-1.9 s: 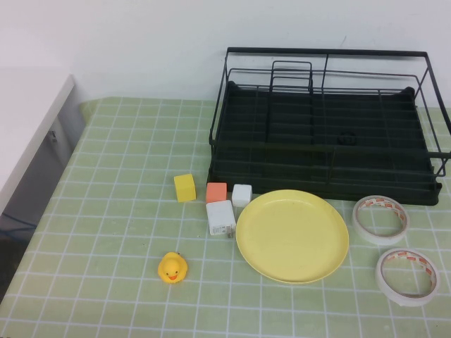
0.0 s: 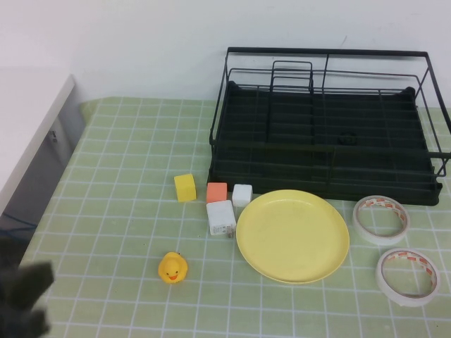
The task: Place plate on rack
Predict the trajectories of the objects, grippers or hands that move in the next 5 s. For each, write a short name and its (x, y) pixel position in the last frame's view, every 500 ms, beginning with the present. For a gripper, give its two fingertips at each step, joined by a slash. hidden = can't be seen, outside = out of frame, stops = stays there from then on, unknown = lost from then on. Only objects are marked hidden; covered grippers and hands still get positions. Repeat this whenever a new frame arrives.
yellow plate: (292, 236) (292, 236) (292, 236) (292, 236) (292, 236) (304, 252) (316, 249) (315, 240) (308, 212) (303, 205) (298, 207)
robot's left gripper: (48, 269)/(48, 269) (139, 216)/(139, 216) (229, 235)/(237, 238) (229, 253)/(252, 258) (237, 250)/(254, 251) (249, 252)/(250, 252) (260, 242)/(260, 242) (248, 229)/(249, 229) (227, 199)/(228, 199) (221, 182)/(221, 182) (225, 190)/(226, 190)
robot's right gripper: outside outside outside outside outside outside outside outside (417, 191)/(434, 179) (365, 166)/(372, 155) (324, 183)/(329, 178)

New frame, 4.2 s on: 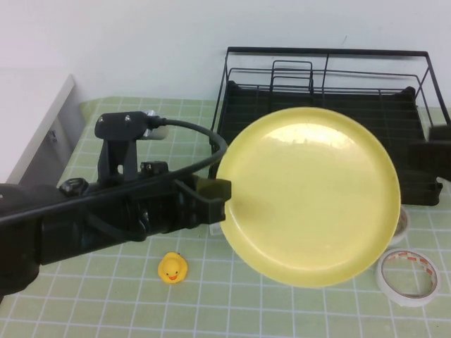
yellow plate: (308, 197) (300, 210) (297, 205) (297, 123) (302, 42) (303, 35) (299, 55) (297, 82) (299, 89) stops
robot's left gripper: (226, 188)/(226, 188) (225, 190)/(225, 190) (216, 187)/(220, 188) (141, 148)/(171, 151) (167, 242)/(167, 242) (213, 316)/(213, 316) (214, 318)/(214, 318) (219, 322)/(219, 322) (213, 318)/(213, 318) (144, 259)/(144, 259) (25, 263)/(25, 263)
robot's right gripper: (404, 153)/(420, 141) (332, 185)/(340, 171) (321, 183)/(324, 179) (316, 108)/(319, 100) outside (318, 20)/(322, 14) (313, 54)/(316, 48) (311, 57)/(319, 45) (328, 29)/(343, 15) outside outside

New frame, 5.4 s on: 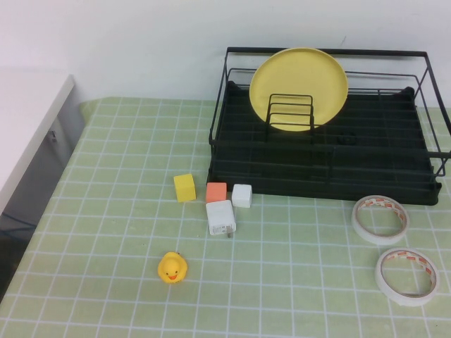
robot's left gripper: (4, 261)/(4, 261) (4, 261)/(4, 261) (4, 261)/(4, 261) (4, 261)/(4, 261) (4, 261)/(4, 261) (3, 261)/(3, 261) (3, 261)/(3, 261) (3, 261)/(3, 261) (3, 261)/(3, 261) (3, 261)/(3, 261) outside
robot's right gripper: outside outside (245, 32)/(245, 30) outside outside outside outside outside outside stops

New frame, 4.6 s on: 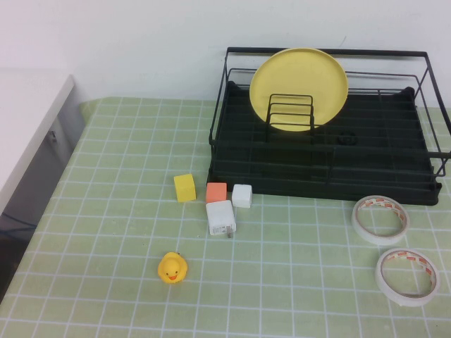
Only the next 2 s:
robot's left gripper: (3, 261)/(3, 261) (7, 286)/(8, 286) outside outside outside

